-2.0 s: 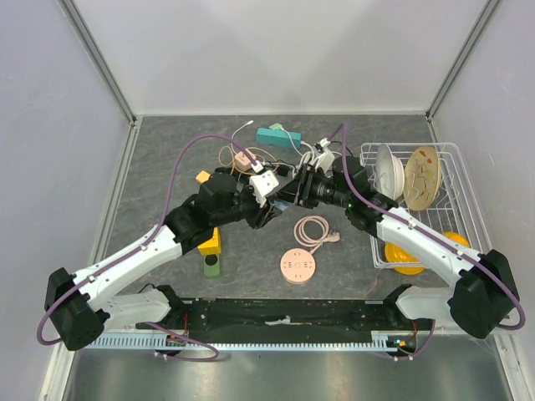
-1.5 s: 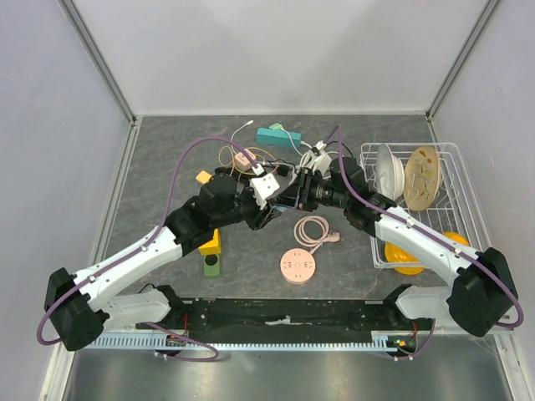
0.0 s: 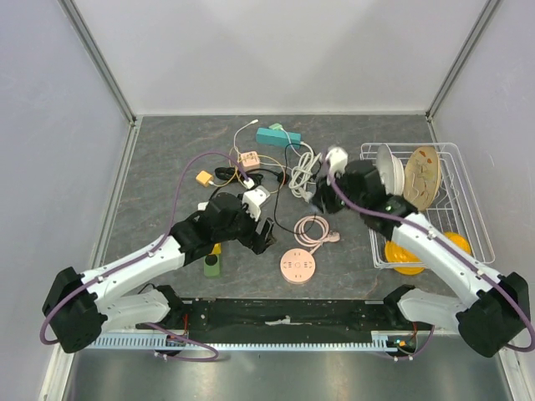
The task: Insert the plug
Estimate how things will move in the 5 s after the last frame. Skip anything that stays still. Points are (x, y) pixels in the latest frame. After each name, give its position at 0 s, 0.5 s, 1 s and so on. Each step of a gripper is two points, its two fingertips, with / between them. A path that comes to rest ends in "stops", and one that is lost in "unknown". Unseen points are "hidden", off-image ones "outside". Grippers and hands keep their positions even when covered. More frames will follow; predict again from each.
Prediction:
round pink power strip: (298, 266) (298, 266) (298, 266) (296, 262) (289, 250) (280, 241) stops
robot's left gripper: (258, 223)/(276, 239) (267, 244)/(284, 257) (282, 257)/(300, 273) (295, 245)/(311, 262) (292, 239)/(306, 249) (269, 224)/(289, 232) (248, 213)/(270, 217) (232, 212)/(255, 214) (230, 215)/(253, 217) stops
robot's right gripper: (312, 198)/(317, 195) (305, 243)/(310, 239) (321, 233)/(327, 231) (335, 228)/(342, 228) (334, 228)/(342, 227) (313, 224)/(320, 222) (290, 221)/(297, 219) (285, 228)/(292, 225) stops

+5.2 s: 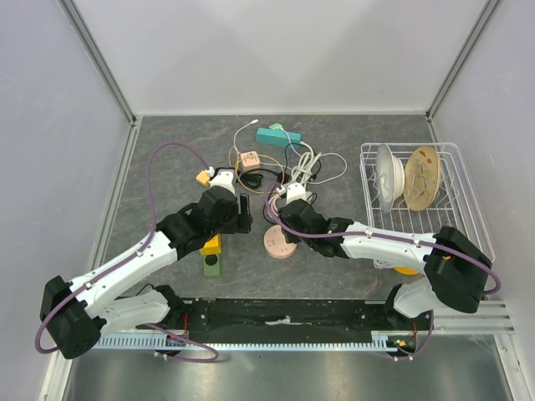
round pink power strip: (280, 241) (280, 241) (280, 241) (280, 241) (280, 241) (279, 240) (276, 239) (275, 239) (268, 243) (264, 244) (259, 247)
robot's left gripper: (228, 217)/(251, 218) (227, 216)/(250, 217) (228, 217)/(251, 219) (231, 220)/(253, 221) (234, 222)/(256, 223) (235, 223)/(256, 225) (235, 224)/(256, 226) (236, 225)/(257, 228) (234, 226)/(256, 228) (235, 239)/(255, 241) (242, 246)/(254, 246)
robot's right gripper: (285, 228)/(291, 225) (282, 228)/(289, 226) (287, 230)/(293, 227) (285, 230)/(291, 228) (285, 231)/(291, 228) (283, 230)/(290, 228) (280, 229)/(286, 227) (279, 230)/(285, 227) (272, 234)/(278, 230) (266, 237)/(272, 233) (261, 239)/(267, 235)

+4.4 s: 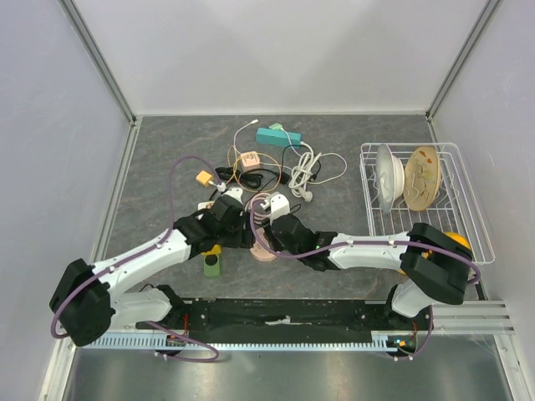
robot's left gripper: (234, 237)/(254, 239) (242, 246)/(254, 246) (251, 241)/(261, 242) (252, 240)/(262, 240) (252, 240)/(261, 239) (245, 224)/(264, 223) (214, 193)/(237, 192) (192, 186)/(214, 181) (197, 182)/(216, 174) (197, 185)/(213, 178) (197, 181)/(206, 177)
robot's right gripper: (267, 237)/(273, 233) (261, 239)/(267, 235) (269, 237)/(275, 234) (270, 238)/(277, 235) (270, 238)/(277, 236) (267, 257)/(289, 244) (279, 250)/(303, 237) (292, 243)/(317, 231) (298, 241)/(324, 230) (302, 244)/(328, 232) (303, 245)/(328, 233)

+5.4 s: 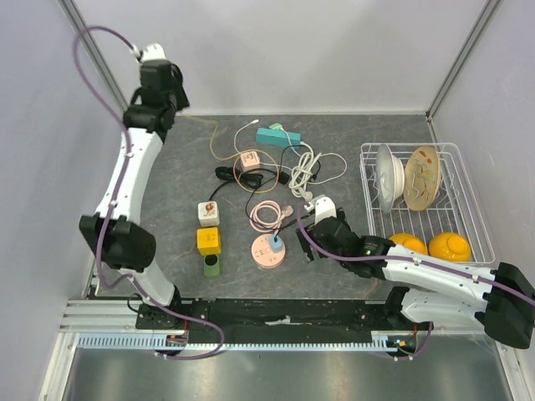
yellow plug: hidden hidden hidden hidden (277, 206) (276, 203) (278, 196) (283, 191) (284, 185) stops
robot's left gripper: (167, 100)/(180, 96) (157, 106)/(172, 105) (244, 177)/(253, 186) (264, 201)/(270, 212) (270, 202)/(275, 214) (270, 201)/(275, 213) (256, 186)/(275, 207) (256, 183)/(268, 185) (273, 189)/(280, 187) (278, 190)/(283, 187) (283, 191)/(286, 189)
robot's right gripper: (305, 244)/(330, 231) (306, 230)/(333, 221) (298, 209)/(323, 204) (286, 193)/(303, 195) (276, 197)/(287, 201) (277, 198)/(280, 200) (284, 191)/(287, 193) (289, 187)/(291, 189) (291, 181)/(292, 183) stops

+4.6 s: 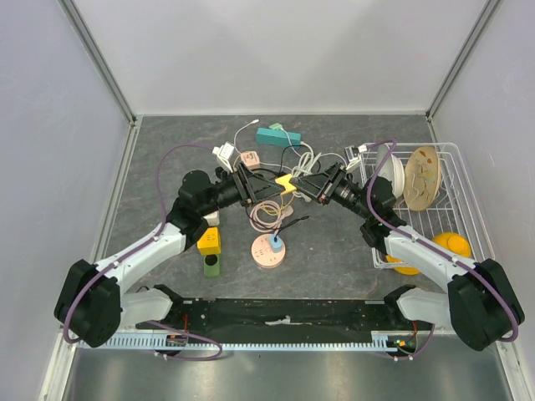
yellow plug: (285, 183) (285, 181) (285, 182) (286, 183) (273, 166) (201, 92) (173, 117) (228, 184) (259, 240) (255, 250) (255, 250)
robot's left gripper: (280, 191)/(284, 187) (283, 190)/(286, 188) (283, 190)/(285, 188) (282, 188)/(285, 185) (280, 185)/(282, 184) (172, 81)/(179, 79) (167, 124)/(175, 123) (237, 196)/(243, 198) (255, 243)/(261, 244) (250, 251)/(257, 251) (253, 250)/(259, 249)
robot's right gripper: (292, 180)/(293, 182) (291, 179)/(292, 181) (292, 180)/(293, 182) (292, 181)/(293, 182) (292, 180)/(293, 183) (295, 189)/(305, 191) (284, 230)/(297, 223) (288, 225)/(304, 216) (293, 227)/(310, 218) (296, 230)/(313, 222) (300, 231)/(317, 222)

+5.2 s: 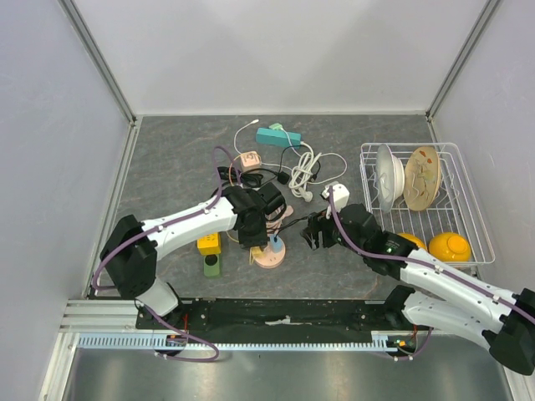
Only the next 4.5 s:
blue plug: (275, 243) (275, 243) (276, 244) (276, 245) (278, 245) (278, 245) (277, 247) (276, 248) (282, 246) (293, 242)
yellow plug: (256, 250) (258, 250) (260, 253) (261, 253) (261, 251) (260, 246) (260, 244) (260, 244) (264, 244) (272, 244)
round pink power strip: (268, 251) (268, 251) (268, 251) (268, 251) (269, 251) (270, 250) (270, 250) (269, 251) (275, 250) (285, 247)
robot's left gripper: (253, 249)/(260, 249) (255, 250)/(261, 249) (257, 252)/(263, 250) (257, 258)/(263, 256) (257, 257)/(263, 255) (257, 252)/(264, 252) (255, 246)/(262, 247) (256, 249)/(262, 251) (253, 237)/(273, 244) (264, 213)/(290, 218)
robot's right gripper: (301, 231)/(318, 222) (303, 234)/(320, 225) (305, 240)/(322, 229) (305, 244)/(321, 232) (305, 245)/(321, 233) (305, 245)/(321, 233) (306, 244)/(322, 233) (307, 243)/(324, 232) stops

